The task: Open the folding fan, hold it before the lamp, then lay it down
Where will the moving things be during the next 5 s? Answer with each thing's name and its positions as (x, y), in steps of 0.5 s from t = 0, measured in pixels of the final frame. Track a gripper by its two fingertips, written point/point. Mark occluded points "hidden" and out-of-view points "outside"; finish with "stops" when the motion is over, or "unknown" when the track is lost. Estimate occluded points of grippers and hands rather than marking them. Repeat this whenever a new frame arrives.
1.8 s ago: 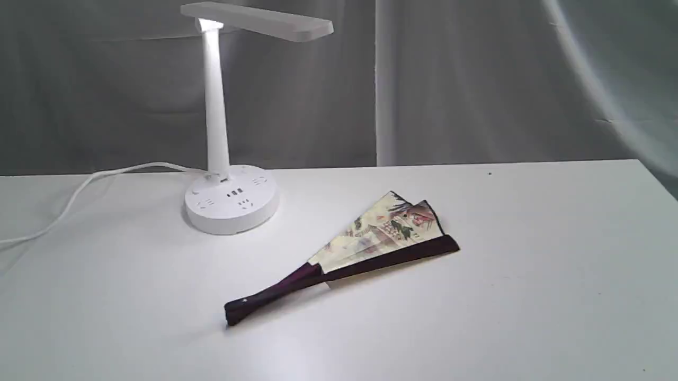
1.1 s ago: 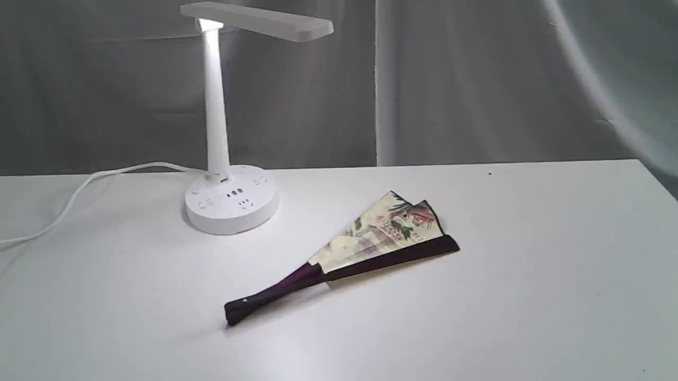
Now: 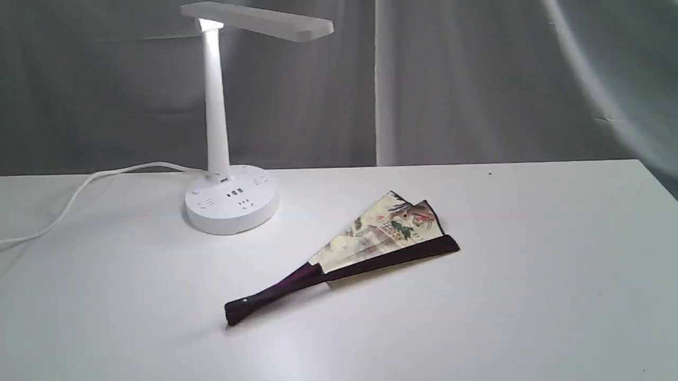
robot's left gripper: outside outside outside outside (41, 308)/(71, 303) (62, 292)/(90, 290) (141, 284)/(163, 288) (221, 254)/(240, 260) (283, 231)/(300, 238) (307, 240)/(330, 251) (323, 258)/(345, 269)
robot's right gripper: outside outside outside outside (673, 301)/outside (665, 301)/outside (656, 317)/outside stops

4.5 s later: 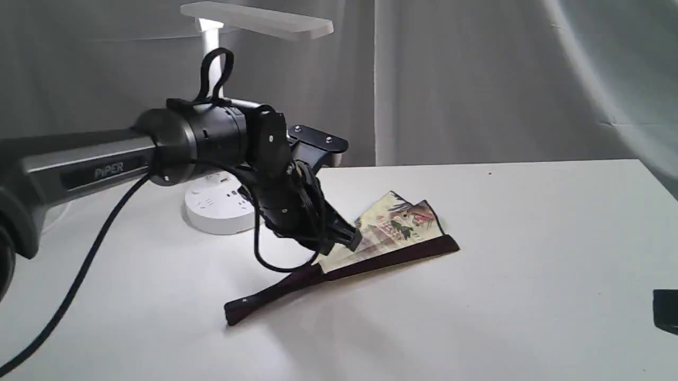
painted folding fan: (360, 250) (361, 251) (362, 251) (358, 257) (347, 268) (341, 275) (341, 275) (361, 275) (375, 276) (381, 277) (381, 277)
robot's left gripper: (307, 240)/(330, 251) (323, 258)/(345, 269) (319, 268)/(345, 269) (305, 266)/(340, 273) (255, 287)/(295, 314) (253, 270)/(295, 297) (225, 343)/(270, 371) (293, 368)/(347, 378) (375, 335)/(430, 331) (346, 315)/(400, 310) (269, 314)/(322, 317)
robot's right gripper: (654, 315)/outside (654, 314)/outside (655, 311)/outside (655, 310)/outside (655, 309)/outside (655, 309)/outside (655, 309)/outside (655, 308)/outside (625, 334)/(650, 343) (557, 341)/(577, 351) (465, 309)/(489, 339)

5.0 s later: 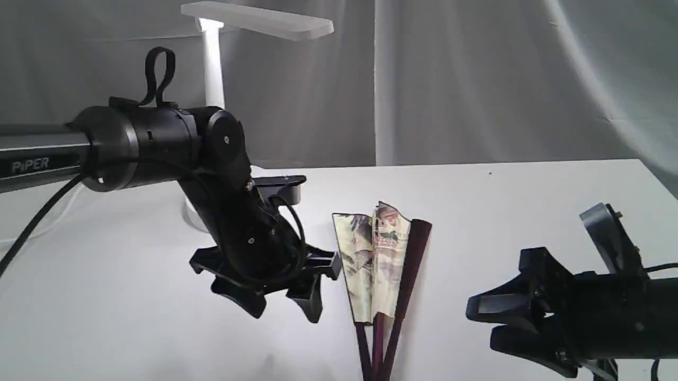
painted folding fan: (381, 277) (381, 277) (381, 277) (381, 277) (381, 277) (381, 276) (379, 272) (369, 254) (354, 227) (347, 208) (342, 210)
robot's left gripper: (269, 314)/(322, 317) (222, 326)/(273, 343) (214, 319)/(264, 336) (165, 352)/(219, 362) (176, 347)/(229, 356) (177, 348)/(230, 356) (179, 345)/(232, 353) (204, 340)/(254, 347) (216, 328)/(265, 333) (203, 253)/(253, 261) (180, 287)/(210, 296)
robot's right gripper: (465, 309)/(489, 339) (458, 313)/(478, 342) (442, 289)/(460, 319) (401, 298)/(421, 326) (380, 315)/(402, 341) (372, 303)/(392, 332) (382, 313)/(386, 318) (363, 311)/(366, 314) (362, 271)/(364, 274) (360, 246)/(362, 249) (358, 248)/(360, 251)

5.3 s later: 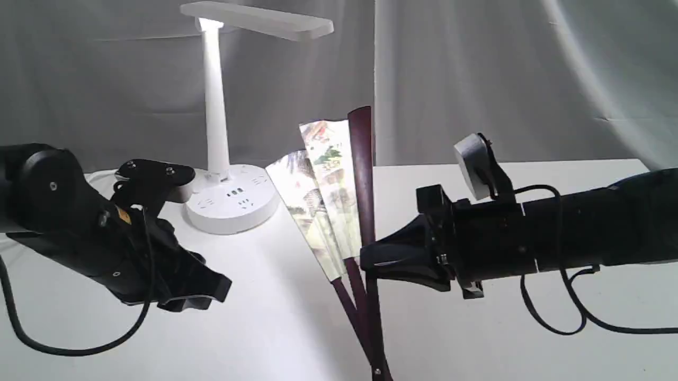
painted folding fan: (338, 217) (363, 213) (402, 211) (404, 214) (404, 217) (404, 217) (406, 215) (411, 219) (417, 229) (410, 226) (404, 223)
robot's left gripper: (183, 293)/(213, 301) (279, 275)/(288, 279) (293, 246)/(304, 249) (277, 214)/(287, 212) (301, 260)/(310, 222) (357, 245)/(355, 204) (370, 206)/(367, 178) (370, 195)/(370, 192) (384, 206)/(383, 205) (371, 204)/(371, 202) (361, 194)/(361, 192)
robot's right gripper: (359, 260)/(361, 263) (383, 259)/(385, 262) (431, 251)/(432, 254) (431, 254)/(433, 257) (432, 260)/(434, 263) (433, 261)/(435, 264) (433, 261)/(435, 264) (432, 258)/(434, 261) (424, 235)/(437, 261) (429, 187)/(441, 219) (423, 190)/(429, 220)

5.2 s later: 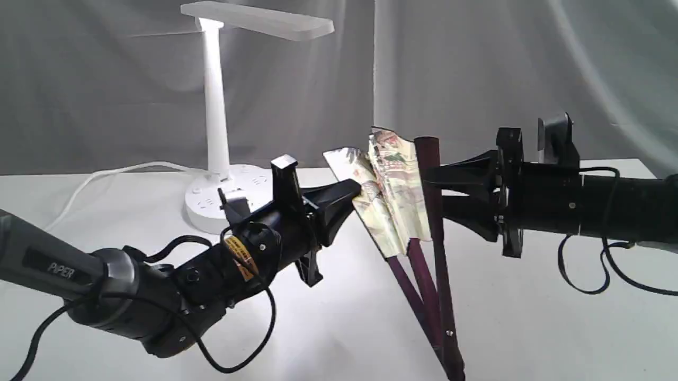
painted folding fan: (402, 222) (400, 222) (405, 213) (414, 199) (428, 187) (432, 185) (424, 185) (436, 183) (436, 182) (434, 178) (425, 164)
robot's left gripper: (360, 192)/(359, 191) (360, 194)/(360, 193) (330, 214)/(330, 213) (298, 217)/(298, 215) (290, 225)/(289, 223) (281, 249)/(280, 247) (262, 254)/(261, 252) (270, 257)/(269, 255) (270, 257)/(270, 255) (271, 254)/(270, 252) (261, 216)/(260, 214)
robot's right gripper: (423, 177)/(428, 205) (424, 190)/(425, 195) (457, 182)/(458, 187) (518, 171)/(519, 176) (573, 164)/(573, 169) (593, 164)/(593, 169) (593, 167)/(593, 171) (619, 172)/(619, 177) (620, 171)/(620, 176) (621, 170)/(621, 175) (623, 163)/(622, 168)

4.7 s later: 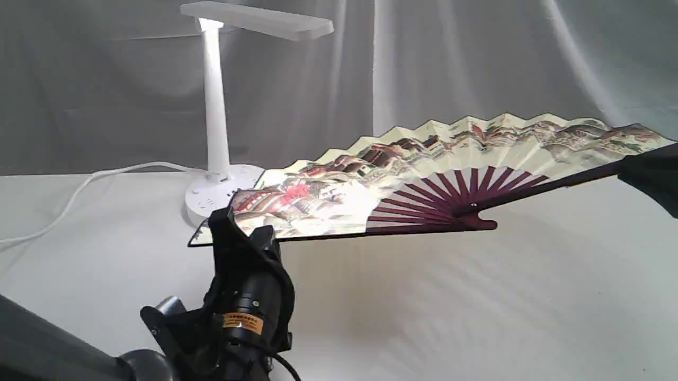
painted folding fan: (432, 175) (420, 157) (388, 139) (356, 122) (329, 108) (325, 108) (322, 108) (315, 105) (310, 106) (306, 107) (302, 108)
robot's left gripper: (268, 239)/(267, 237) (250, 210)/(249, 208) (203, 225)/(201, 223) (146, 220)/(145, 217) (101, 182)/(99, 180) (100, 189)/(98, 186) (94, 187)/(93, 184) (88, 184)/(86, 181) (77, 187)/(75, 184) stops
robot's right gripper: (622, 167)/(621, 172) (624, 157)/(623, 162) (582, 142)/(581, 147) (564, 103)/(563, 108) (562, 74)/(561, 80) (561, 76)/(560, 82) (559, 80)/(558, 86) (555, 81)/(554, 87) (537, 81)/(537, 87) stops

